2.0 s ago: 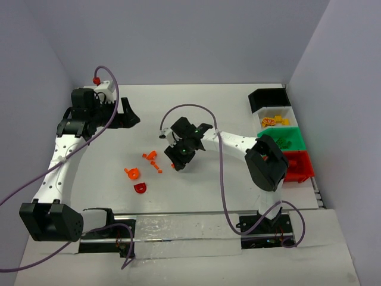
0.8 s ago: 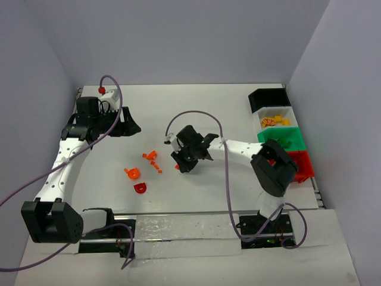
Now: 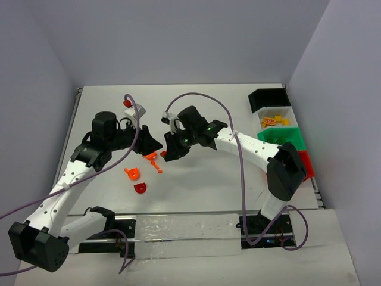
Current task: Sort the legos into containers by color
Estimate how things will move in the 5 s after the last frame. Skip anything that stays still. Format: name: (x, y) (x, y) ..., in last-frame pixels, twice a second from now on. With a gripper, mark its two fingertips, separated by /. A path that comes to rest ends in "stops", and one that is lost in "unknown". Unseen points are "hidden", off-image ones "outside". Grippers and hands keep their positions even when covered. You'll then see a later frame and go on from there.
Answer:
small orange square brick: (163, 154) (161, 153) (161, 152) (161, 151) hidden hidden hidden (156, 137) (157, 137) (159, 136) (163, 138)
small green brick: (165, 157) (163, 155) (163, 154) (163, 154) hidden hidden (173, 145) (204, 135) hidden hidden hidden
robot's left gripper: (155, 140)/(162, 145) (156, 141)/(164, 145) (158, 142)/(164, 146) (159, 143)/(165, 147) (161, 145)/(165, 148) (163, 145)/(165, 147) (164, 136)/(166, 137) (157, 137)/(159, 138) (159, 134)/(161, 136) stops
robot's right gripper: (166, 159)/(168, 158) (164, 158)/(166, 157) (164, 157)/(166, 155) (163, 155)/(165, 153) (165, 154)/(166, 153) (165, 153)/(167, 152) (166, 152)/(168, 151) (186, 140)/(188, 139) (265, 138)/(268, 137) (279, 140)/(284, 139) (259, 126)/(272, 123)

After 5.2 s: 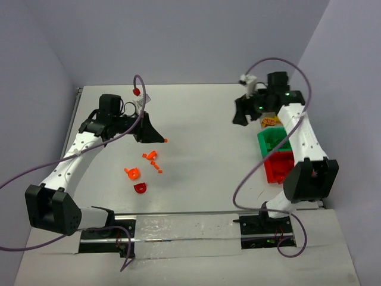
small orange square brick: (166, 141) (167, 145) (168, 146) (168, 145) (199, 121) (247, 99) (263, 98) (262, 102) hidden hidden hidden
robot's left gripper: (163, 138)/(164, 139) (166, 146)/(166, 146) (167, 144)/(167, 143) (167, 143)/(167, 142) (159, 135)/(162, 132) (130, 115)/(146, 118) (124, 118)/(142, 120) (124, 127)/(141, 132) (133, 149)/(142, 153) (147, 158)/(155, 162) (151, 156)/(155, 159)
robot's right gripper: (233, 122)/(243, 114) (180, 145)/(180, 132) (171, 152)/(169, 140) (168, 147)/(168, 143) (179, 134)/(179, 133) (255, 96)/(256, 95) (265, 98)/(266, 98) (257, 97)/(273, 96) (235, 98)/(252, 93) (220, 123)/(236, 118) (218, 127)/(233, 122)

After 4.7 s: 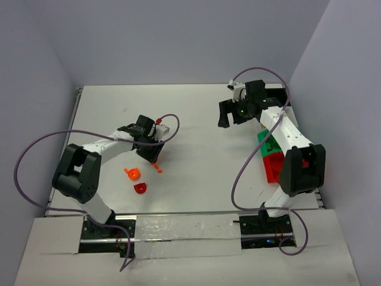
orange ring-shaped lego: hidden (154, 155) hidden (161, 167) (162, 168) (165, 171) (167, 173) (186, 152) (233, 101) (258, 90) (268, 95)
robot's left gripper: (149, 157)/(156, 162) (152, 154)/(156, 157) (158, 155)/(158, 155) (159, 167)/(159, 167) (161, 169)/(161, 169) (163, 173)/(163, 173) (163, 174)/(163, 174) (169, 168)/(159, 180) (155, 141)/(161, 163) (129, 129)/(148, 135) (119, 141)/(137, 145)
robot's right gripper: (219, 125)/(234, 120) (217, 129)/(231, 126) (211, 134)/(224, 133) (191, 145)/(200, 143) (175, 166)/(182, 159) (171, 164)/(176, 158) (167, 173)/(171, 169) (169, 169)/(169, 169) (227, 104)/(227, 104) (267, 90)/(267, 90) (266, 92)/(273, 95)

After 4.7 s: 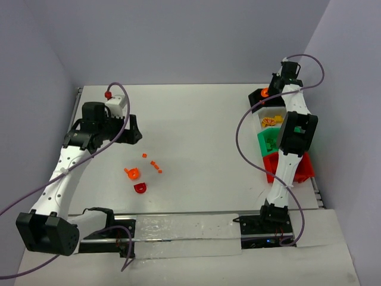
orange ring-shaped lego: (266, 92) (270, 98) (274, 103) hidden hidden hidden hidden (276, 105) stops
red ring-shaped lego: (140, 188) (140, 188) (140, 188) (140, 188) (141, 188) (141, 187) (150, 176) (162, 163) (166, 162) (173, 160) (189, 152)
robot's left gripper: (123, 132)/(142, 135) (119, 149)/(134, 155) (125, 174)/(131, 186) (137, 178)/(139, 187) (142, 181)/(144, 189) (142, 184)/(143, 187) (153, 161)/(155, 165) (163, 158)/(164, 162) (165, 158)/(166, 162) (164, 159)/(165, 162) (156, 142)/(165, 163)
robot's right gripper: (269, 93)/(269, 93) (264, 92)/(274, 95) (251, 87)/(266, 90) (235, 99)/(248, 101) (234, 101)/(247, 104) (233, 103)/(245, 106) (199, 137)/(209, 141) (167, 157)/(173, 156) (164, 160)/(170, 161) (165, 160)/(166, 161) (185, 151)/(186, 151)

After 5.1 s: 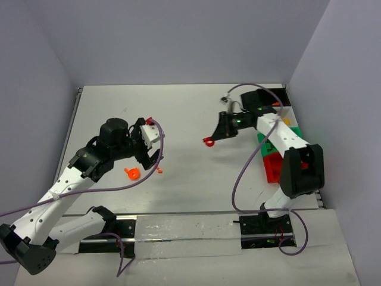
red ring-shaped lego: (209, 142) hidden hidden hidden (287, 164) hidden hidden hidden hidden hidden hidden
orange ring-shaped lego: (134, 174) (134, 174) (134, 174) (134, 174) (134, 174) (134, 174) (134, 174) (134, 174) (134, 174) (140, 161) (149, 147)
robot's left gripper: (153, 137)/(163, 156) (150, 140)/(162, 154) (151, 141)/(163, 154) (144, 141)/(159, 151) (142, 142)/(157, 152) (135, 143)/(150, 153) (121, 158)/(131, 165) (126, 171)/(131, 173) (131, 171)/(134, 172) (135, 165)/(135, 165) (152, 145)/(153, 145)
robot's right gripper: (210, 140)/(212, 140) (293, 150)/(296, 150) (298, 159)/(300, 158) (288, 159)/(291, 158) (284, 162)/(287, 162) (279, 160)/(291, 157) (244, 141)/(257, 134) (228, 143)/(239, 135) (227, 144)/(238, 137) (219, 141)/(228, 137) (188, 140)/(195, 139)

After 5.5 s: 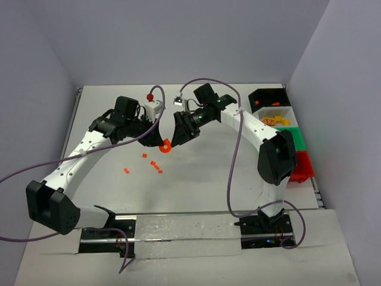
orange ring-shaped lego: (165, 146) (168, 144) (189, 130) (239, 101) (270, 93) (269, 101) stops
robot's left gripper: (163, 143)/(163, 143) (166, 142)/(166, 142) (158, 135)/(172, 143) (131, 128)/(149, 133) (120, 132)/(139, 135) (116, 149)/(131, 152) (118, 163)/(128, 167) (121, 166)/(129, 172) (124, 165)/(129, 169) stops
robot's right gripper: (171, 146)/(178, 144) (171, 142)/(172, 142) (175, 139)/(175, 139) (259, 95)/(259, 95) (272, 92)/(272, 92) (264, 94)/(275, 98) (246, 90)/(259, 92) (234, 96)/(246, 98) (232, 97)/(244, 99) stops

